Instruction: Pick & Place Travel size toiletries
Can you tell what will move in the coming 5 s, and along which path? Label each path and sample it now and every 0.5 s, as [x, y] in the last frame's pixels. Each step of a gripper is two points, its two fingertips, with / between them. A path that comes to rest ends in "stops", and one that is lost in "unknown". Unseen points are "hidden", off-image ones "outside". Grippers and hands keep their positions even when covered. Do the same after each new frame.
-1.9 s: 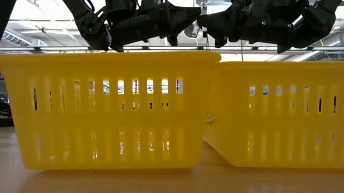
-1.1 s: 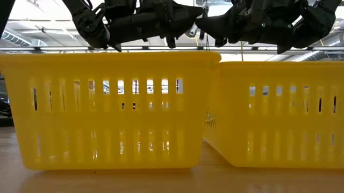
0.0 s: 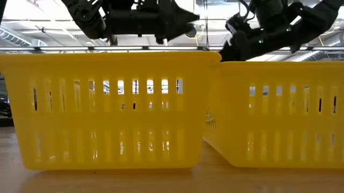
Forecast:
robot's left gripper: [194, 27]/[200, 17] [189, 52]/[196, 47] [189, 53]/[196, 49] [188, 54]/[195, 50] [187, 61]/[193, 58] [159, 103]/[163, 104] [123, 119]/[125, 125] [118, 133]/[117, 138] [118, 132]/[118, 132] [173, 58]/[173, 58] [206, 42]/[206, 42]
robot's right gripper: [203, 67]/[203, 67] [264, 96]/[265, 96] [276, 116]/[276, 116] [273, 115]/[279, 115] [258, 92]/[265, 95] [251, 82]/[256, 87] [252, 83]/[256, 88] [252, 83]/[257, 88] [252, 83]/[257, 88] [238, 61]/[239, 69] [231, 47]/[229, 54]

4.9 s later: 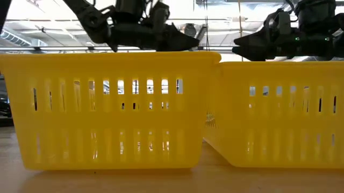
small gray toiletry tube: [198, 39] [214, 46] [220, 42] [225, 38] [229, 36] [229, 38] hidden hidden hidden hidden hidden
robot's left gripper: [200, 41]/[200, 41] [215, 49]/[216, 48] [217, 44]/[217, 43] [229, 38]/[229, 38] [229, 40]/[230, 39] [230, 41]/[230, 41] [221, 54]/[225, 51] [177, 59]/[182, 57] [140, 102]/[148, 103] [127, 115]/[135, 116] [132, 113]/[140, 114]
robot's right gripper: [233, 46]/[231, 53] [230, 44]/[227, 51] [231, 39]/[227, 46] [232, 36]/[228, 43] [224, 32]/[221, 38] [222, 36]/[222, 36] [220, 45]/[220, 46] [222, 67]/[222, 67] [252, 96]/[253, 96] [270, 99]/[271, 99] [276, 103]/[281, 102]

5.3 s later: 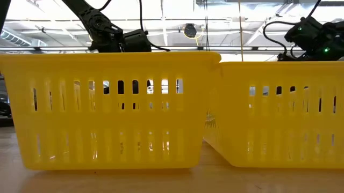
small gray toiletry tube: hidden hidden hidden hidden hidden hidden [198, 39] [208, 40] [218, 41] hidden hidden
robot's left gripper: [132, 114]/[140, 115] [129, 115]/[136, 117] [137, 131]/[140, 134] [138, 136]/[139, 137] [138, 136]/[138, 136] [171, 76]/[171, 76] [202, 36]/[202, 35] [224, 37]/[224, 36] [225, 36]/[225, 35] [224, 40]/[225, 39] [221, 46]/[223, 44]
robot's right gripper: [271, 98]/[278, 99] [254, 86]/[259, 89] [254, 86]/[259, 89] [254, 86]/[259, 89] [254, 86]/[259, 89] [246, 71]/[249, 76] [238, 42]/[236, 49] [232, 31]/[228, 41] [223, 32]/[219, 44] [220, 36]/[218, 40] [219, 40]/[218, 42]

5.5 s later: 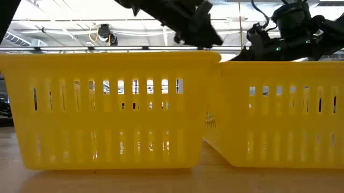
small clear toiletry bottle: hidden hidden hidden hidden hidden hidden hidden hidden [218, 39] [224, 42] [225, 45]
robot's left gripper: [212, 48]/[221, 45] [177, 93]/[184, 93] [165, 107]/[172, 108] [166, 108]/[173, 108] [146, 120]/[154, 120] [146, 129]/[155, 130] [144, 135]/[145, 135] [182, 64]/[182, 63] [218, 39]/[218, 38] [224, 43]/[224, 42] [223, 46]/[224, 45]
robot's right gripper: [221, 70]/[221, 71] [252, 87]/[253, 87] [267, 91]/[268, 91] [266, 92]/[273, 92] [263, 89]/[270, 89] [263, 89]/[270, 89] [263, 89]/[269, 89] [242, 70]/[244, 75] [233, 48]/[232, 54] [227, 36]/[223, 48] [218, 44]/[216, 49]

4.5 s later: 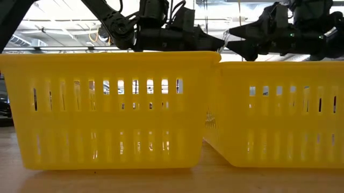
robot's left gripper: [224, 43]/[224, 42] [223, 46]/[224, 45] [225, 45]/[225, 44] [221, 59]/[229, 53] [200, 65]/[211, 62] [191, 78]/[201, 77] [193, 76]/[203, 75] [169, 96]/[176, 98] [163, 113]/[169, 115] [163, 127]/[168, 130] [164, 129]/[165, 130]
robot's right gripper: [227, 36]/[223, 48] [218, 44]/[216, 49] [218, 44]/[217, 46] [217, 52]/[217, 53] [232, 80]/[233, 80] [271, 91]/[272, 91] [273, 96]/[280, 97] [265, 91]/[273, 93] [264, 90]/[272, 92] stops

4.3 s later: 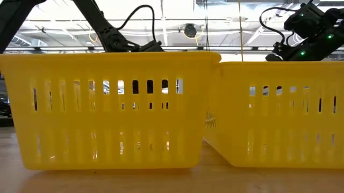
white and green toothbrush: hidden hidden hidden [153, 25] [156, 25] [159, 26] hidden [98, 122] [81, 131] stops
yellow plastic basket: [109, 110] [109, 110] [109, 110] [109, 110] [109, 110] [103, 111] [89, 112] stops
robot's left gripper: [163, 122]/[167, 125] [163, 129]/[166, 130] [162, 107]/[162, 107] [174, 49]/[174, 47] [179, 9]/[181, 6] [194, 28]/[196, 22] outside [139, 8]/outside [133, 19]/outside outside [21, 86]/[21, 85]
robot's right gripper: [263, 90]/[271, 92] [263, 90]/[270, 92] [263, 90]/[270, 92] [264, 91]/[271, 93] [259, 86]/[265, 89] [255, 83]/[262, 88] [252, 84]/[257, 90] [250, 82]/[256, 89] stops

